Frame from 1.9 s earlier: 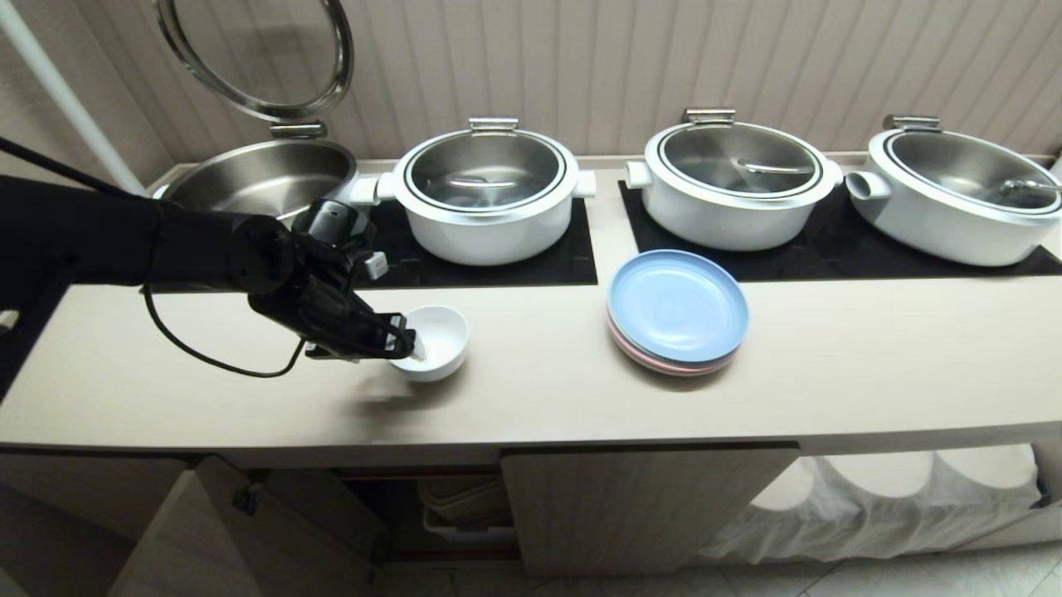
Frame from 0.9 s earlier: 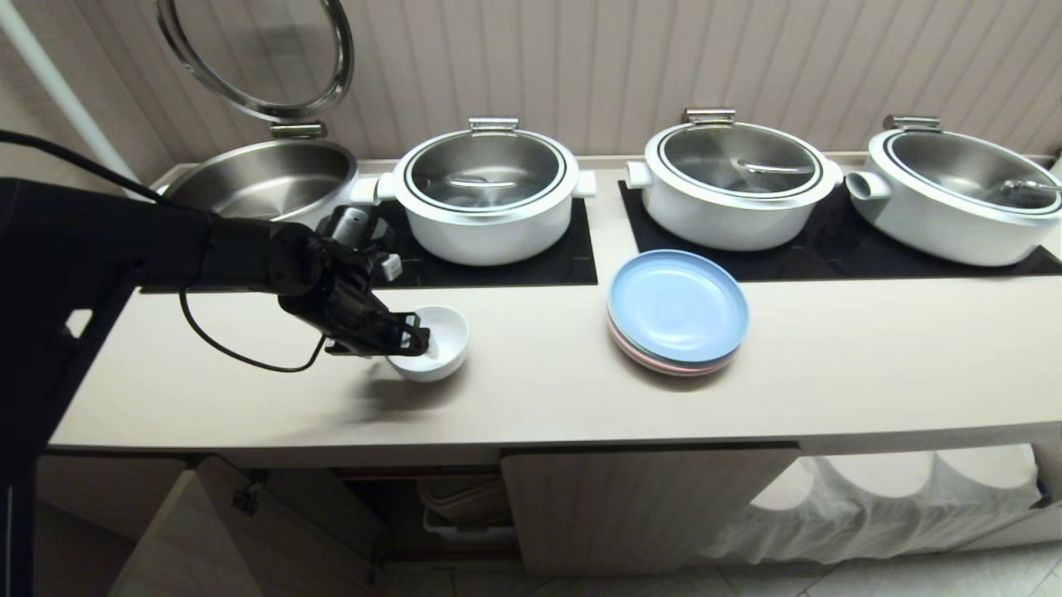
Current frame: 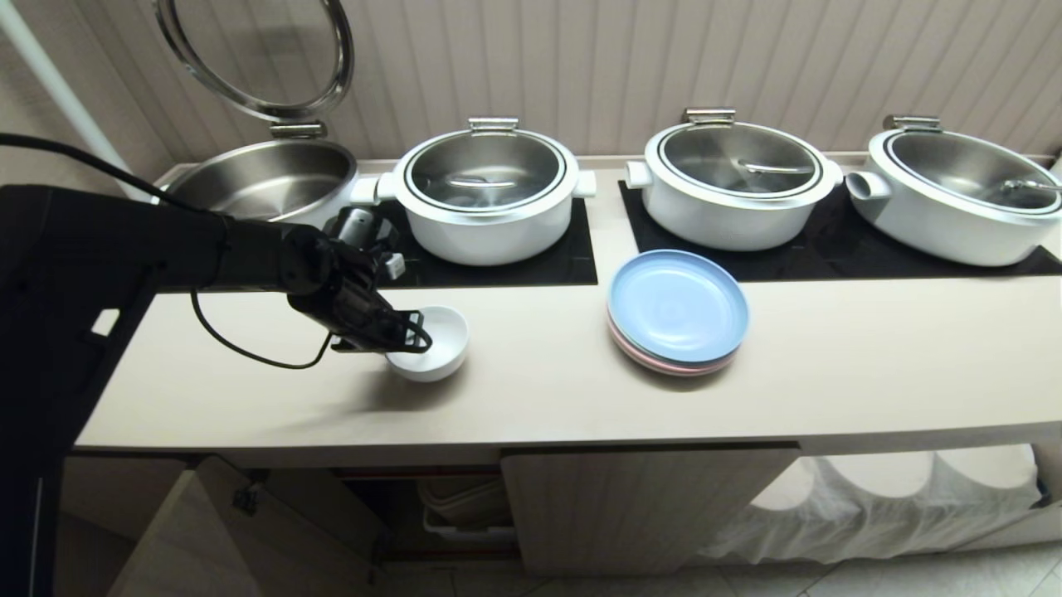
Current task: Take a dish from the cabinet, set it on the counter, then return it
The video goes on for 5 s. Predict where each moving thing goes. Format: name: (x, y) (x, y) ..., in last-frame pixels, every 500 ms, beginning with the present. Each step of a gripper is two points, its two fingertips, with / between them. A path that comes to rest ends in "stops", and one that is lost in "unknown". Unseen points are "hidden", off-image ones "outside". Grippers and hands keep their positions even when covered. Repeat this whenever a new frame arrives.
small white bowl: (428, 343) (436, 340) (428, 347) (417, 362) (402, 369) (387, 369) (362, 392) (335, 419) (308, 447) (278, 487) (246, 529)
robot's left gripper: (379, 348)/(413, 348) (391, 346)/(400, 346) (385, 350)/(394, 350) (375, 359)/(382, 358) (356, 369)/(364, 368) (342, 375)/(350, 373) (318, 400)/(327, 398) (284, 425)/(293, 422) (256, 450)/(267, 446) (230, 489)/(241, 485) (192, 534)/(205, 529)

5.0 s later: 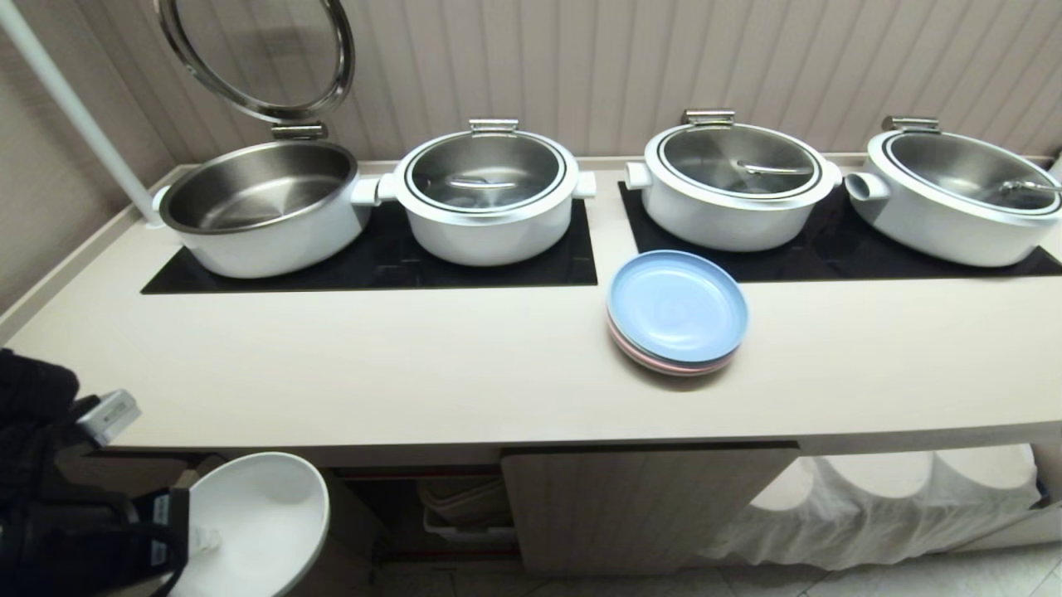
small white bowl: (246, 529) (216, 561) (192, 595) (188, 595) (187, 595) (191, 595) (195, 595) (196, 595) (200, 595) stops
robot's left gripper: (192, 534)/(205, 529) (157, 576)/(170, 571) outside outside outside outside outside outside outside stops

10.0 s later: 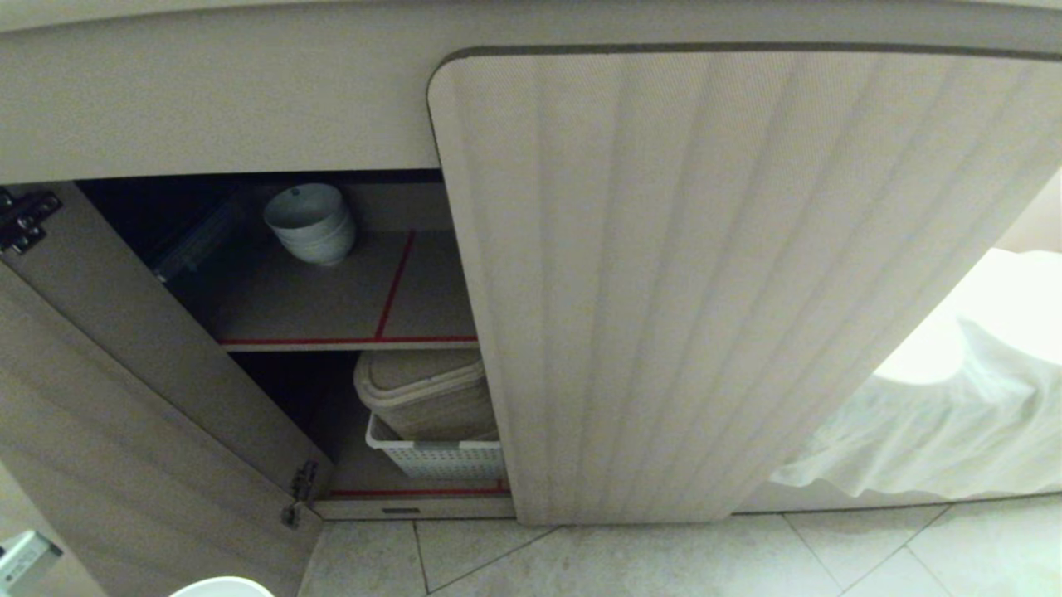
small white bowl: (217, 595) (217, 595) (216, 595) (231, 567) (265, 505) (299, 442) (320, 396) (333, 371) (343, 363) (353, 349) (362, 328)
robot's left gripper: outside outside outside outside (214, 529)/(224, 523) (256, 459)/(265, 453) (280, 415)/(287, 409) (294, 393)/(301, 387) (302, 388)/(309, 382) (313, 373)/(320, 367) (324, 353)/(331, 348)

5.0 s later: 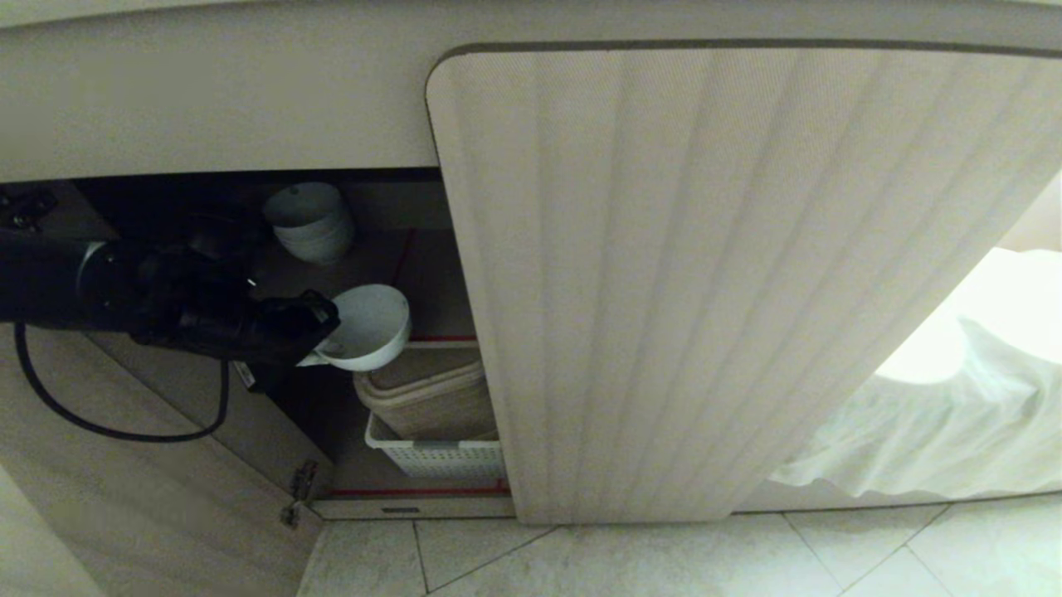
small white bowl: (362, 328) (368, 310) (372, 299) (376, 289) (380, 284) (382, 285) (385, 284) stops
robot's left gripper: (324, 353)/(331, 348) (332, 338)/(338, 332) (337, 325)/(343, 320) (344, 310)/(349, 304) (347, 309)/(352, 303) (346, 310)/(351, 305) (349, 307)/(354, 301) stops

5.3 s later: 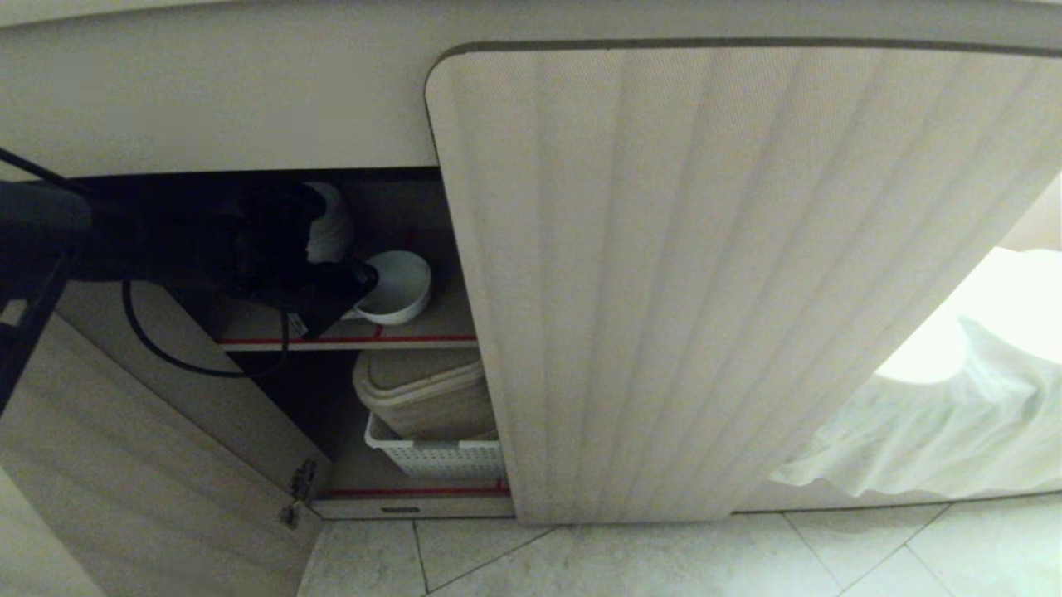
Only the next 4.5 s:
robot's left gripper: (355, 309)/(360, 304) (355, 310)/(362, 305) (342, 320)/(376, 290) (337, 321)/(382, 281) (339, 316)/(386, 273) (333, 315)/(383, 270) (332, 308)/(382, 262) (329, 316)/(380, 270) (325, 311)/(379, 267) (312, 303)/(370, 264)

